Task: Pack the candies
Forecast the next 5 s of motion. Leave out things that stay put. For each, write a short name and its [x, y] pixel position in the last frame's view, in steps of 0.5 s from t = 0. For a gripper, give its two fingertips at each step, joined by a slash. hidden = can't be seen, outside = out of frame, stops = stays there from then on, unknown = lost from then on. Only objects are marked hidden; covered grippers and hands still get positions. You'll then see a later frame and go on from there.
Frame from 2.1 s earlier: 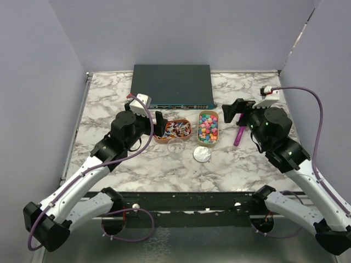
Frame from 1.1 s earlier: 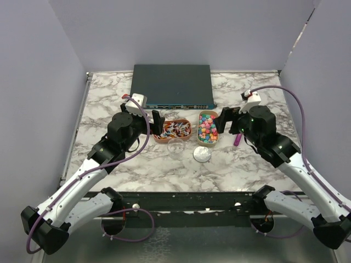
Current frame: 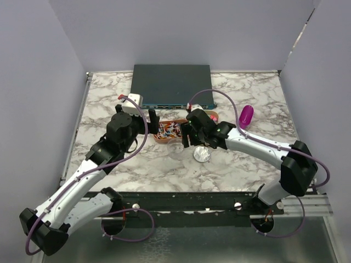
clear round jar: [176, 148] [176, 148] [176, 148] [176, 149] [179, 159] [183, 166] stops
robot's left gripper: [138, 113]/[158, 116] [135, 112]/[156, 115] [133, 112]/[155, 114] [133, 112]/[155, 114] [133, 112]/[155, 114] [134, 112]/[155, 114] [134, 112]/[155, 114] [134, 112]/[155, 114] [132, 111]/[154, 114] [117, 111]/[140, 109] [116, 111]/[139, 109]
robot's right gripper: [183, 142]/[196, 138] [180, 142]/[189, 139] [182, 143]/[186, 143] [183, 146]/[183, 146] [189, 157]/[189, 157] [192, 163]/[193, 163] [187, 159]/[193, 157] [175, 140]/[187, 138] [172, 135]/[181, 138] [172, 137]/[179, 141] [173, 137]/[180, 141]

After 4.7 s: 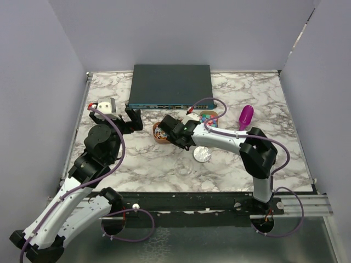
orange tray of lollipops: [172, 131] [172, 131] [169, 134] [167, 137] [173, 137] [181, 134] [183, 131] stops
robot's right gripper: [172, 138]/[179, 142] [173, 136]/[179, 140] [174, 138]/[176, 139] [177, 139]/[177, 139] [186, 136]/[186, 136] [193, 130]/[193, 130] [190, 124]/[193, 124] [198, 122]/[202, 122] [199, 124]/[203, 125] [197, 126]/[200, 126] [198, 126]/[198, 126]

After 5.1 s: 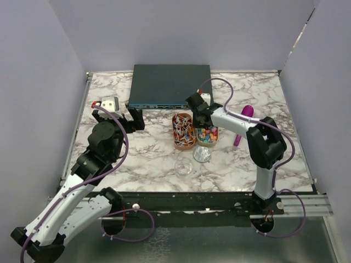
magenta plastic scoop: [243, 124] [243, 124] [243, 124] [243, 124] [243, 124] [243, 124] [243, 124] [237, 116] [209, 124] [192, 137] [190, 145]
robot's left gripper: [118, 111]/[140, 109] [119, 111]/[142, 109] [120, 111]/[142, 110] [120, 111]/[142, 109] [126, 112]/[148, 112] [130, 118]/[151, 120] [131, 118]/[152, 120] [132, 119]/[153, 121] [145, 125]/[164, 129] [155, 128]/[172, 133] [158, 134]/[174, 138]
robot's right gripper: [198, 126]/[198, 126] [194, 128]/[197, 128] [201, 120]/[208, 120] [223, 127]/[231, 128] [236, 127]/[246, 131] [238, 130]/[247, 133] [239, 131]/[243, 133] [237, 125]/[239, 126] [210, 133]/[213, 132] [197, 150]/[199, 148] [200, 150]/[201, 147]

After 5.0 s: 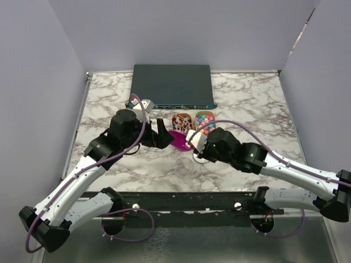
magenta plastic scoop: [190, 145] [191, 147] [190, 147] [191, 150] [196, 153] [197, 153] [198, 154] [198, 154] [198, 154] [196, 150] [204, 148]
robot's left gripper: [158, 134]/[174, 138] [159, 137]/[174, 140] [168, 143]/[171, 144] [172, 144]/[172, 144] [176, 147]/[176, 147] [177, 147]/[177, 147] [177, 147]/[177, 147] [177, 149]/[177, 149] [178, 149]/[178, 149] [170, 142]/[177, 142] [142, 128]/[159, 130]
robot's right gripper: [200, 150]/[201, 147] [201, 149]/[201, 146] [200, 149]/[201, 146] [199, 153]/[200, 144] [197, 156]/[199, 144] [201, 155]/[202, 148] [200, 155]/[201, 150] [200, 157]/[201, 153] [200, 157]/[201, 153] [197, 152]/[199, 148] [201, 146]/[204, 143]

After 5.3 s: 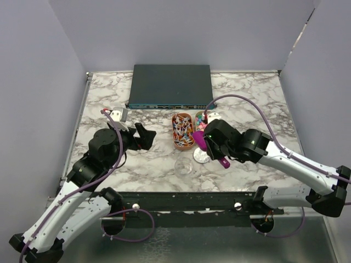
magenta plastic scoop: [209, 148] [214, 145] [215, 142] [214, 142] [212, 138] [209, 137] [208, 138] [209, 137] [211, 136] [212, 133] [205, 137]
small batch of colourful star candies: hidden [206, 131] [206, 131] [206, 131] [206, 131] [205, 130] [205, 129] [206, 129] [208, 128] [209, 125] [200, 131]
robot's right gripper: [209, 151]/[213, 150] [216, 145]/[219, 145] [214, 147]/[218, 146] [214, 146]/[217, 145] [211, 141]/[215, 141] [209, 143]/[213, 142] [207, 140]/[210, 140] [209, 141]/[213, 141] [210, 140]/[214, 139] [212, 138]/[216, 137] [210, 137]/[213, 135]

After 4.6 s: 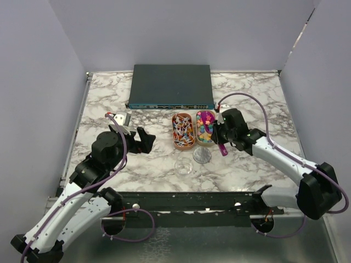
magenta plastic scoop: [212, 131] [202, 140] [192, 149] [192, 152] [195, 153] [199, 156] [207, 164] [208, 164] [207, 162] [205, 154] [209, 140]
small batch of colourful star candies: [208, 123] [197, 135] [185, 147] [184, 151] [187, 152] [191, 156] [199, 164] [195, 167] [189, 168] [186, 169] [186, 169]
robot's left gripper: [136, 132]/[155, 136] [140, 132]/[158, 136] [153, 137]/[169, 142] [156, 139]/[170, 145] [158, 139]/[172, 145] [149, 136]/[165, 140] [140, 133]/[158, 136] stops
robot's right gripper: [212, 137]/[216, 136] [207, 141]/[210, 138] [194, 157]/[196, 153] [195, 156]/[196, 152] [199, 158]/[199, 154] [202, 159]/[203, 155] [211, 168]/[212, 164] [214, 166]/[214, 162] [214, 162]/[214, 158] [214, 156]/[215, 152] [213, 142]/[215, 139]

